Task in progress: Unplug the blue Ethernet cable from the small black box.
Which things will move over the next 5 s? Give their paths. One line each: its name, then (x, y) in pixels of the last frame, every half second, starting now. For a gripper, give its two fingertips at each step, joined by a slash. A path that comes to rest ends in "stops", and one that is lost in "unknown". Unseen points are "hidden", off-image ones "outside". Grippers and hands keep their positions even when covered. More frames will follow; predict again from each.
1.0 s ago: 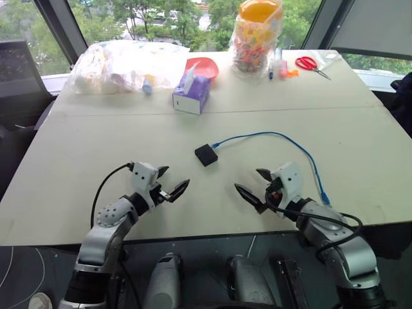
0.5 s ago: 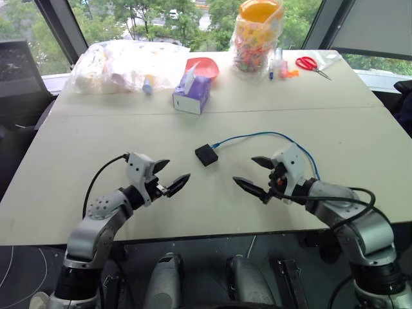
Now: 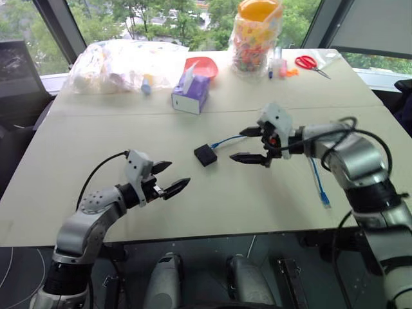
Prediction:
small black box: (206, 155) (206, 155) (196, 157) (189, 158) (186, 154) (184, 143) (182, 143) (182, 149) (182, 153) stops
blue Ethernet cable: (291, 141) (291, 141) (283, 142) (277, 143) (276, 147) (273, 150) (272, 149) (271, 153) (271, 156) (270, 157) (271, 160)
left gripper: (172, 162)/(191, 178) (169, 162)/(189, 177) (166, 162)/(187, 177) (164, 162)/(185, 177) (164, 158)/(184, 173) (173, 145)/(185, 158) (182, 140)/(187, 149) (183, 145)/(185, 154) (183, 149)/(184, 157) stops
right gripper: (239, 133)/(229, 156) (219, 133)/(223, 153) (206, 140)/(209, 160) (199, 149)/(200, 160) (201, 148)/(201, 150) (200, 136)/(200, 132) (199, 133)/(199, 133) (203, 134)/(202, 150) (204, 140)/(201, 160) (200, 142)/(197, 154) (197, 144)/(194, 154)

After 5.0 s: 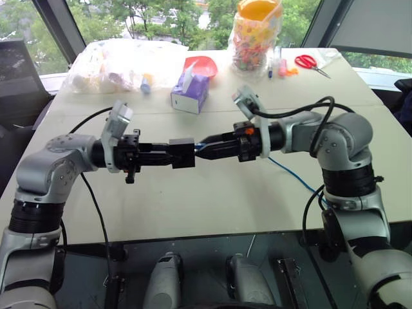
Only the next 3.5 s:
small black box: (182, 153) (181, 154) (181, 157) (179, 161) (174, 165) (182, 152) (194, 146) (196, 151)
blue Ethernet cable: (271, 160) (270, 163) (271, 164) (279, 164) (300, 163) (304, 152) (306, 146) (306, 147)
left gripper: (183, 149)/(184, 158) (182, 149)/(183, 158) (182, 153)/(183, 162) (180, 156)/(181, 165) (175, 160)/(175, 169) (183, 148)/(185, 156) (192, 144)/(195, 151) (191, 150)/(196, 159)
right gripper: (197, 144)/(194, 154) (196, 146)/(194, 151) (197, 150)/(196, 154) (204, 151)/(203, 156) (222, 150)/(222, 153) (232, 136)/(232, 139) (245, 130)/(238, 137) (258, 129)/(238, 142)

